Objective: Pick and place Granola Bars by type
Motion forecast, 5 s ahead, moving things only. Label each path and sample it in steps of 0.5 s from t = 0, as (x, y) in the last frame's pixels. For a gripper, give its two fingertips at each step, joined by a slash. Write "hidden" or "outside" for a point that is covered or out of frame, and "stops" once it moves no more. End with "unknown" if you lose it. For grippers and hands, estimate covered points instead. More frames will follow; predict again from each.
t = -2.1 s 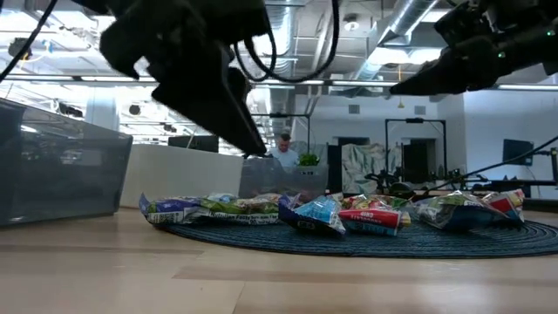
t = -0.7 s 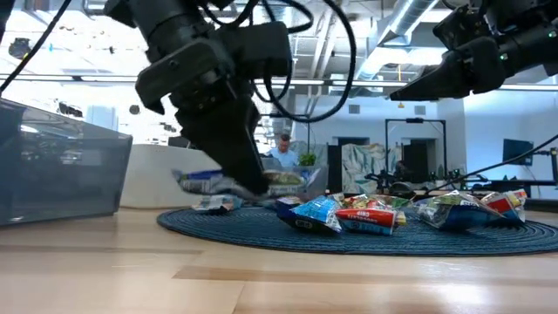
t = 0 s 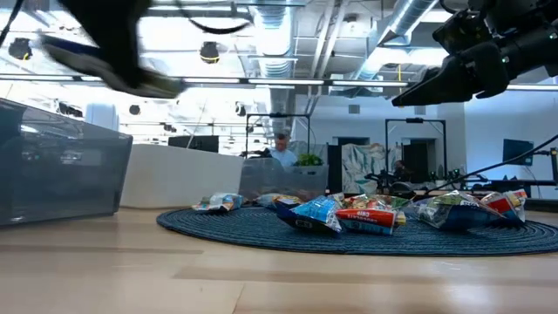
purple and green granola bar: (112, 68) (51, 77) (39, 197) stops
red and blue granola bar: (500, 207) (500, 207) (500, 207) (500, 207) (495, 206) (430, 145) (364, 85) (299, 101) (287, 142) (274, 182) (272, 190)
robot's left gripper: (134, 86)/(132, 87) (58, 84)/(54, 87) (114, 73)/(108, 81) outside/(200, 9) (193, 0)/(199, 9) (193, 1)/(199, 10) (184, 18)/(189, 30) (163, 31)/(167, 44) (152, 24)/(154, 34) (162, 37)/(165, 48) (229, 83)/(218, 100)
robot's right gripper: (400, 103)/(392, 105) (400, 102)/(392, 104) (433, 119)/(412, 126) (498, 163)/(458, 173) (507, 215)/(480, 216) (489, 201)/(486, 201) (364, 95)/(363, 95) (289, 113)/(290, 112) (288, 158)/(289, 157) (302, 123)/(301, 123) (351, 96)/(343, 100)

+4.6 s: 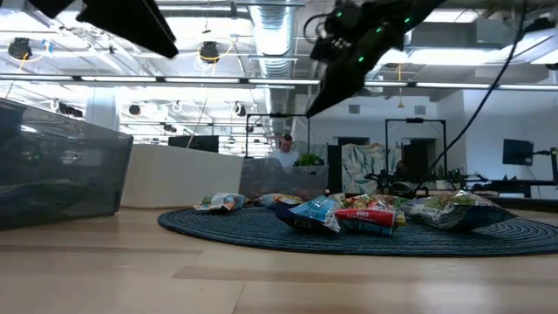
white and orange granola bar: (279, 201) (279, 201) (279, 201) (281, 201) (283, 200) (285, 197) (268, 150) (219, 126) (194, 147) hidden hidden
red and blue granola bar: (369, 217) (369, 217) (369, 217) (367, 217) (364, 216) (354, 214) stops
green and silver granola bar: (457, 211) (457, 211) (457, 211) (456, 211) (454, 211) (447, 210) stops
robot's left gripper: (171, 45)/(172, 57) (247, 97)/(234, 112) (279, 144)/(264, 152) (296, 181)/(277, 189) (287, 204)/(267, 213) (279, 205)/(273, 209) (291, 142)/(288, 145) (220, 129)/(220, 130) (176, 157)/(175, 159) (180, 153)/(175, 158) (188, 108)/(183, 113)
robot's right gripper: (310, 115)/(307, 116) (363, 97)/(352, 102) (411, 84)/(391, 90) (456, 62)/(428, 70) (451, 62)/(427, 67) (441, 67)/(421, 71) (441, 67)/(421, 71) (441, 72)/(421, 78) (429, 96)/(411, 100) (426, 97)/(409, 101) (422, 108)/(405, 112)

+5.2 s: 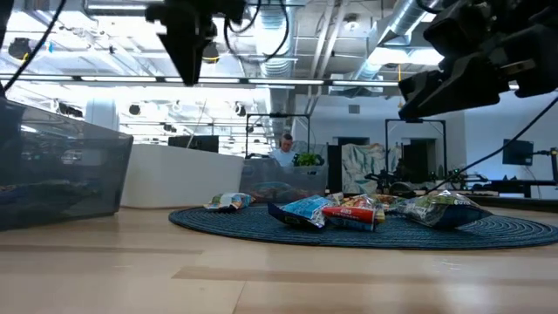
red and blue granola bar: (352, 214) (352, 214) (352, 214) (352, 214) (352, 214) (353, 212) (345, 198) (330, 178) (296, 147) (279, 131) (273, 171)
robot's left gripper: (194, 87)/(189, 89) (189, 40)/(177, 39) outside outside outside outside outside (147, 2)/(128, 3) outside outside outside
robot's right gripper: (417, 113)/(401, 117) (378, 139)/(369, 140) (358, 158)/(339, 161) (375, 192)/(348, 195) (379, 193)/(349, 194) (379, 206)/(350, 206) (366, 209)/(351, 209) (344, 182)/(339, 182) (307, 148)/(305, 148) (280, 132)/(280, 131) (285, 133)/(286, 132)

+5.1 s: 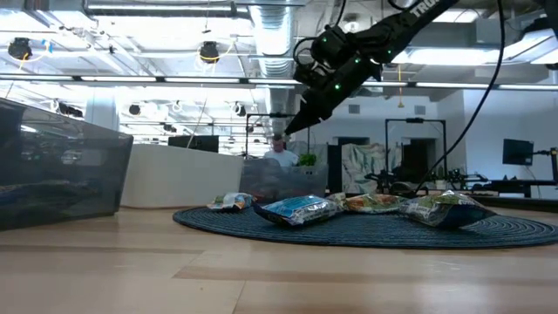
light blue granola bar: (298, 210) (298, 210) (298, 210) (298, 210) (298, 210) (300, 210) (303, 209) (311, 181) (220, 104) (96, 28) (70, 19)
white and teal granola bar: (232, 202) (232, 202) (232, 202) (232, 202) (232, 202) (235, 202) (242, 201) stops
robot's left gripper: outside (173, 10)/(163, 10) (266, 85)/(267, 78) (320, 137)/(332, 118) (306, 182)/(322, 175) (314, 222)/(331, 222) (306, 217)/(315, 221) (325, 190)/(326, 190) (232, 95)/(231, 97) (112, 38)/(109, 37) (58, 26)/(47, 22)
robot's right gripper: (285, 133)/(286, 132) (316, 96)/(312, 100) (379, 75)/(371, 79) (410, 53)/(400, 57) (416, 42)/(405, 47) (417, 45)/(405, 50) (417, 45)/(405, 50) (417, 48)/(405, 53) (418, 53)/(406, 57) stops

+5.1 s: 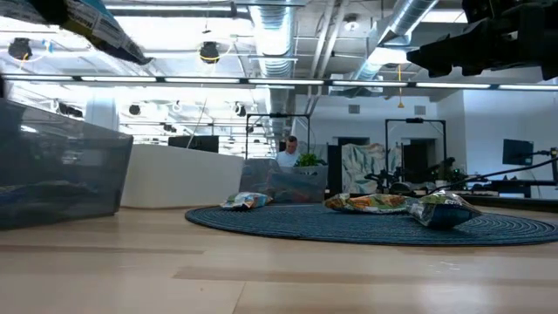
light blue granola bar: (70, 17) (22, 54) (44, 172) stops
orange and green granola bar: (371, 203) (371, 203) (371, 203) (371, 203) (371, 203) (371, 203) (370, 202) (350, 179) (267, 104) (204, 120) hidden
robot's left gripper: (65, 24)/(54, 20) (27, 62)/(22, 61) (45, 79)/(34, 80) (133, 39)/(131, 46) (161, 1)/(167, 6) outside outside outside outside outside outside
robot's right gripper: (418, 52)/(406, 57) (418, 53)/(406, 57) (419, 52)/(407, 57) (403, 82)/(391, 87) (375, 151)/(359, 152) (375, 202)/(361, 201) (374, 202)/(368, 202) (354, 185)/(354, 185) (260, 86)/(260, 86) (194, 115)/(194, 115) (195, 127)/(197, 127)

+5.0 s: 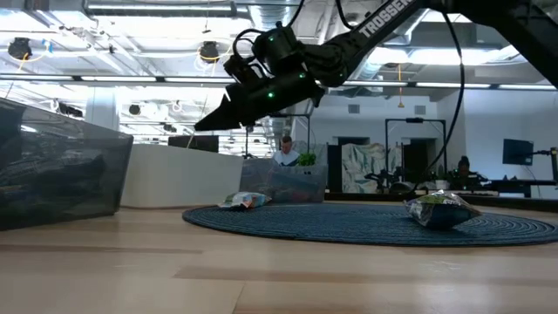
green and silver granola bar: (441, 210) (441, 210) (441, 210) (441, 210) (441, 210) (444, 210) (431, 210) (421, 209) stops
robot's left gripper: outside outside outside outside (128, 4)/(126, 10) outside/(138, 2) (141, 4)/(143, 10) (160, 19)/(162, 29) (289, 57)/(278, 63) (367, 97)/(355, 105) (418, 170)/(400, 182)
robot's right gripper: (195, 127)/(197, 127) (215, 119)/(214, 121) (334, 150)/(318, 160) (396, 175)/(382, 182) (424, 146)/(412, 150) (460, 197)/(447, 199) (426, 202)/(414, 203) (389, 145)/(378, 145) (390, 71)/(390, 71) (418, 70)/(418, 72) (421, 68)/(419, 70)

